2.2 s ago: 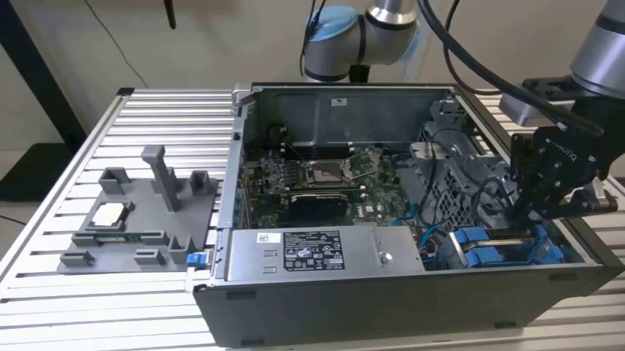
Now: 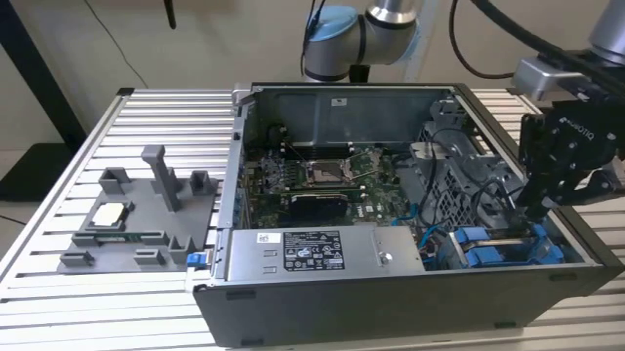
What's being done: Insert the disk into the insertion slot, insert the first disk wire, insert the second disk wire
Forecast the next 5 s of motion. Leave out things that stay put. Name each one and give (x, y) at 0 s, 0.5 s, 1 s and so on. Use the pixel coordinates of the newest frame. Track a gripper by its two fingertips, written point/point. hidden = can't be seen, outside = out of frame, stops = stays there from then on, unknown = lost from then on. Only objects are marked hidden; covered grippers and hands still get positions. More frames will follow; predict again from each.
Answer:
gripper: (526, 204)/(535, 214) (534, 194)/(543, 204) (542, 184)/(552, 195) (543, 182)/(553, 192) (544, 180)/(555, 191) (545, 180)/(556, 190) (550, 180)/(560, 190) (556, 180)/(567, 190) (563, 180)/(574, 190) (569, 179)/(581, 189) (571, 179)/(582, 189)

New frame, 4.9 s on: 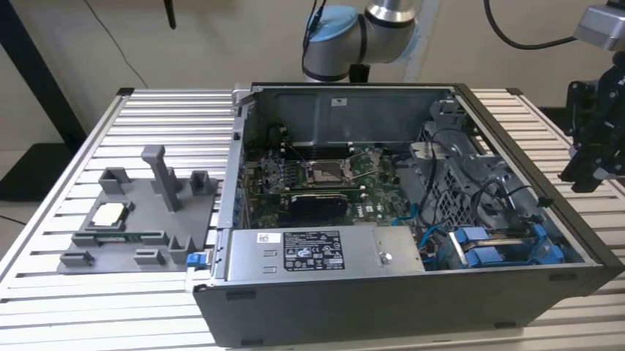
gripper: (571, 179)/(582, 189) (571, 179)/(582, 189) (570, 179)/(581, 189) (564, 179)/(575, 189) (564, 179)/(575, 189) (563, 179)/(574, 189) (564, 179)/(575, 189) (565, 179)/(576, 189) (564, 180)/(576, 190) (563, 184)/(574, 194) (558, 187)/(569, 197)

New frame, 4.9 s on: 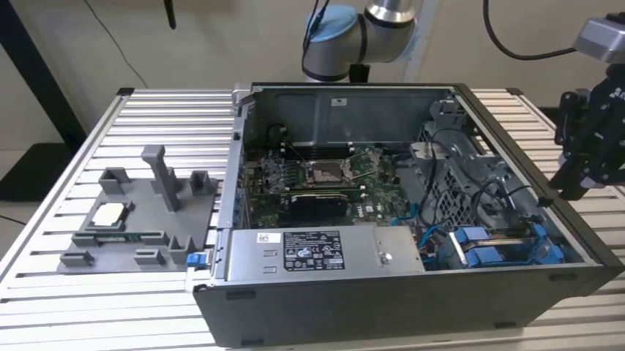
black disk cable with connector: (522, 189) (522, 189) (522, 189) (522, 189) (522, 189) (522, 188) (522, 188) (517, 185) (511, 181) (511, 181) (506, 179)
gripper: (559, 187)/(570, 197) (554, 190)/(564, 200) (552, 192)/(562, 202) (552, 192)/(561, 203) (551, 192)/(560, 203) (548, 192)/(558, 203) (544, 191)/(553, 202) (535, 183)/(543, 194) (538, 187)/(541, 191) (538, 187)/(540, 191) (532, 186)/(535, 190)

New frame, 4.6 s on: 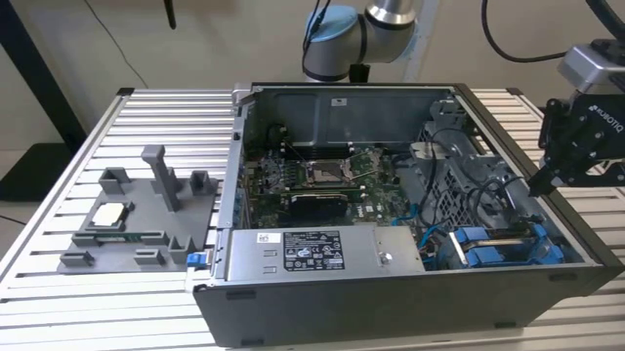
black disk cable with connector: (511, 181) (505, 178) (500, 175) (498, 172) (494, 170) (488, 170) (482, 170) (479, 170) stops
gripper: (537, 187)/(539, 191) (532, 185)/(534, 189) (530, 179)/(533, 183) (528, 173)/(531, 177) (526, 169)/(528, 173) (520, 168)/(523, 172) (508, 170)/(511, 174) (500, 172)/(503, 177) stops

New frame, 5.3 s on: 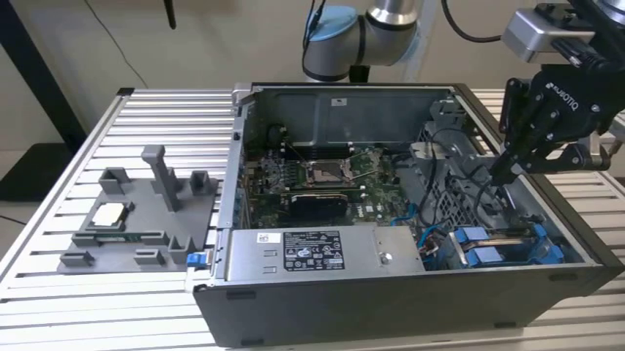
black disk cable with connector: (477, 172) (477, 174) (476, 177) (475, 181) (474, 185) (474, 187) (474, 190) (474, 191) stops
gripper: (499, 175)/(502, 179) (499, 178)/(502, 182) (499, 182)/(501, 186) (497, 187)/(500, 191) (496, 192)/(498, 196) (495, 197)/(498, 201) (495, 202)/(497, 206) (494, 205)/(497, 209) (494, 205)/(497, 209) (493, 206)/(496, 210) (492, 210)/(494, 214)

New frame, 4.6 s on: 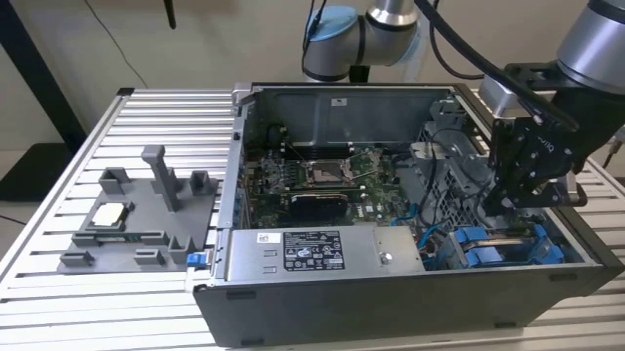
gripper: (493, 207)/(496, 211) (492, 211)/(494, 215) (492, 210)/(495, 213) (497, 207)/(499, 211) (499, 207)/(502, 211) (499, 207)/(502, 211) (500, 209)/(503, 213) (502, 211)/(504, 215) stops

